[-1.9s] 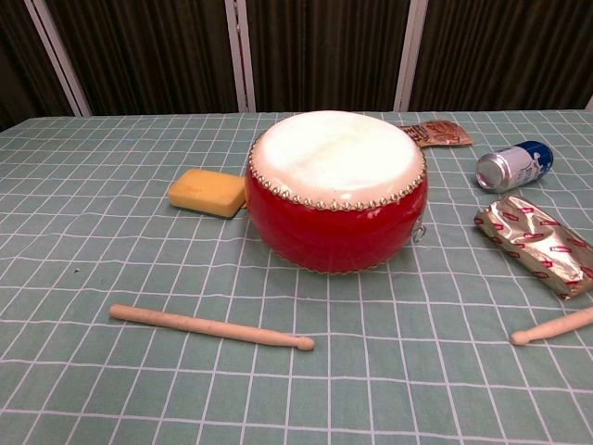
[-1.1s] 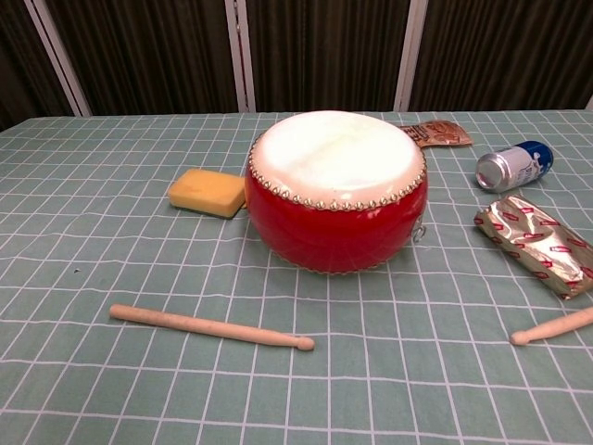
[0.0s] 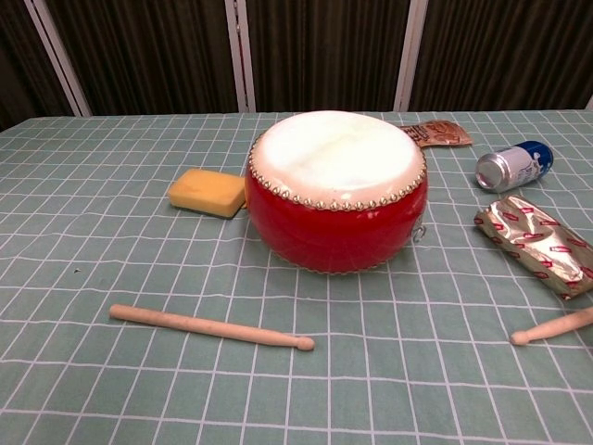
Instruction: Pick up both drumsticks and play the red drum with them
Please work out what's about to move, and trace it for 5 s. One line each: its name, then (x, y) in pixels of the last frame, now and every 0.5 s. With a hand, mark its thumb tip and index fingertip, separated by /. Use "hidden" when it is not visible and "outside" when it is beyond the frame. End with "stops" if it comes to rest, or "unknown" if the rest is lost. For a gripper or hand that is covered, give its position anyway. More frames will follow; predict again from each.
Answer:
wooden drumstick: (570, 323) (570, 323) (570, 323) (570, 323) (571, 328) (566, 321) (560, 277) (570, 221) (574, 189) (577, 169) (578, 170)
left robot hand: outside outside outside outside outside outside outside outside outside (37, 248)/(59, 213) (122, 304)/(141, 275)

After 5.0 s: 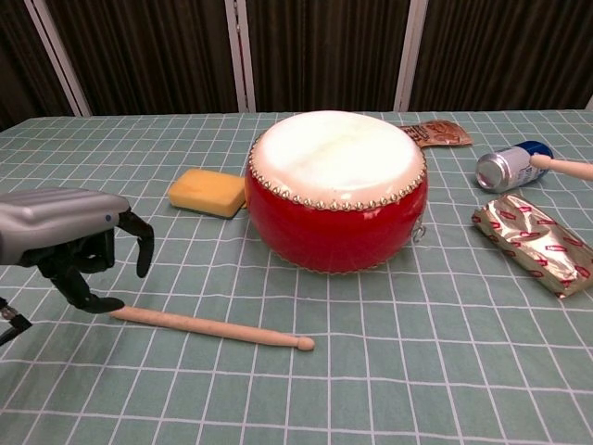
wooden drumstick: (210, 327) (210, 327) (210, 327) (212, 297) (174, 181) (148, 32) (169, 3) hidden (120, 19) (157, 15) hidden
wooden drumstick: (578, 170) (579, 169) (579, 170) (579, 168) (578, 160) (562, 122) (514, 96) (499, 19) (472, 132) (505, 87) (542, 60)
left robot hand: (122, 304)/(141, 275) (148, 328)/(163, 301) (164, 335)/(174, 312) (164, 301)/(168, 282) (121, 195)/(120, 174) (103, 50)/(100, 24) (128, 22)/(122, 0) (111, 4)/(107, 0) (89, 30)/(85, 10) (116, 35)/(113, 9) outside
right robot hand: outside outside outside outside outside outside outside (528, 21)/(534, 0) (507, 148)/(509, 128) (554, 99)/(560, 76) outside

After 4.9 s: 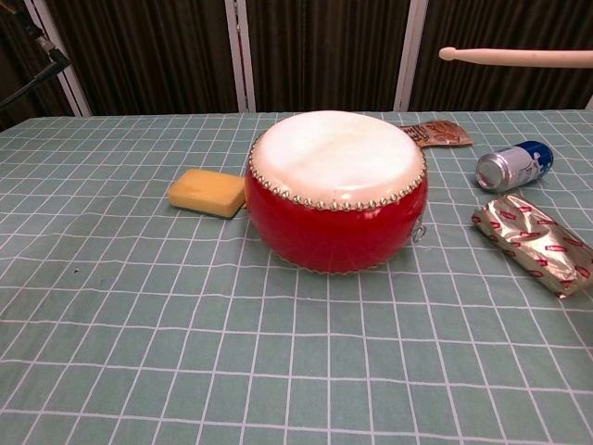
wooden drumstick: hidden (279, 73) (250, 83) hidden hidden hidden (130, 1) (217, 78) (210, 137) (163, 162) (124, 190)
wooden drumstick: (539, 58) (554, 68) (555, 54) (534, 20) (478, 90) (454, 133) (513, 47) (543, 27) (548, 26) (550, 124) (551, 242)
left robot hand: outside (234, 82)/(237, 62) (212, 92)/(213, 71) outside outside outside (181, 6)/(183, 0) (199, 84)/(204, 66) (173, 146)/(178, 128) (126, 178)/(128, 160) (89, 211)/(88, 191)
right robot hand: outside outside outside (536, 19)/(541, 0) (507, 103)/(510, 85) (496, 138)/(498, 118) outside outside outside outside outside

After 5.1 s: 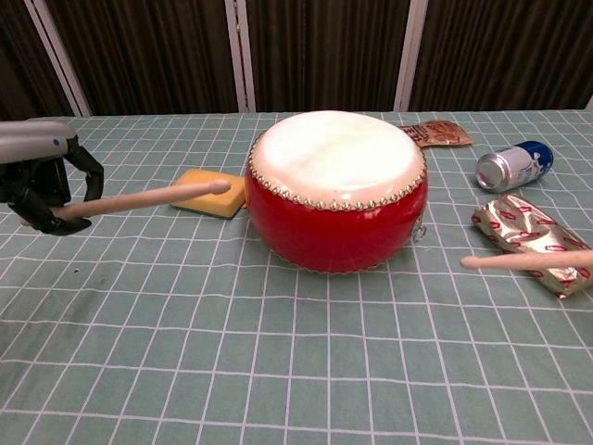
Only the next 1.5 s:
wooden drumstick: (126, 202) (147, 272) (152, 297) (152, 299)
wooden drumstick: (550, 261) (555, 303) (545, 318) (542, 318)
left robot hand: (90, 222)/(90, 203) (98, 270)/(111, 245) (82, 277)/(121, 207) outside

